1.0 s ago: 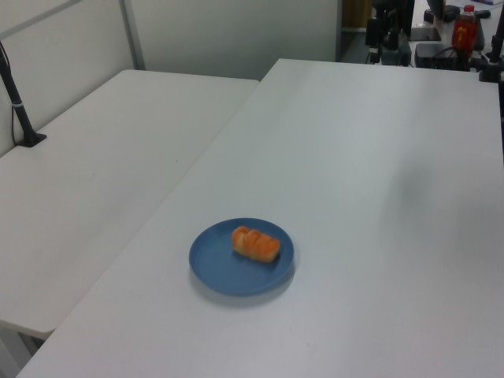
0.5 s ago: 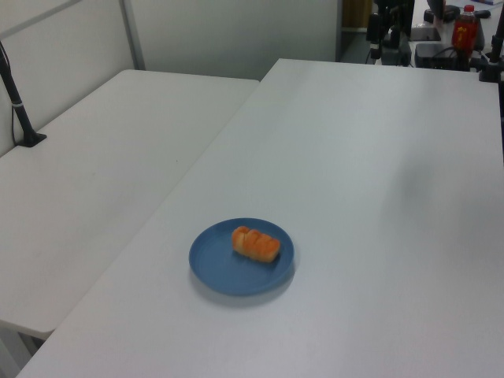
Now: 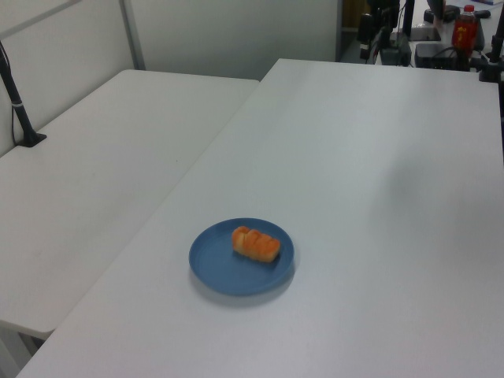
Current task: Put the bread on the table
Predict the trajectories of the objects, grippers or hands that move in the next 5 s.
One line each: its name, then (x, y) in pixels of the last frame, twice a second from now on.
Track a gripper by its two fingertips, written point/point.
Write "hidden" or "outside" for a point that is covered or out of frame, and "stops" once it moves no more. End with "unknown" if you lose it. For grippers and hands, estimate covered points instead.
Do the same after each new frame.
golden bread roll: (256, 244) (256, 244) (256, 244) (256, 244) (256, 244) (256, 244) (255, 245) (254, 246) (252, 212) (276, 136) (338, 85)
gripper: (382, 50)/(365, 60) (344, 82)/(323, 91) (303, 145)/(278, 157) (282, 193)/(256, 208) (267, 210)/(242, 227) (267, 226)/(243, 244) (263, 235)/(246, 250) (256, 247)/(252, 252) (250, 224)/(246, 228) (278, 135)/(275, 137) (339, 84)/(337, 86)

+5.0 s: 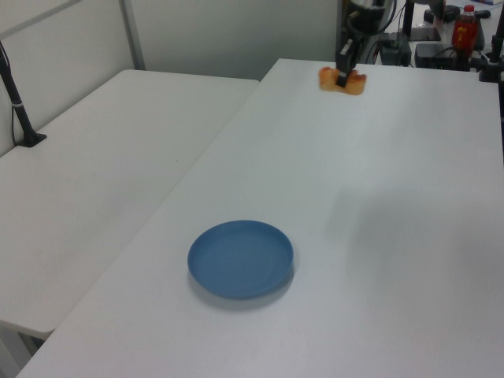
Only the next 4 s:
golden bread roll: (343, 81) (371, 95) (380, 125) (386, 145) (383, 165) (383, 168) stops
gripper: (343, 84)/(341, 85) (372, 97)/(370, 99) (383, 127)/(383, 129) (388, 146)/(388, 148) (384, 167)/(384, 170) (384, 166)/(382, 174) (386, 157)/(380, 176) (385, 143)/(378, 162) (401, 83)/(392, 101)

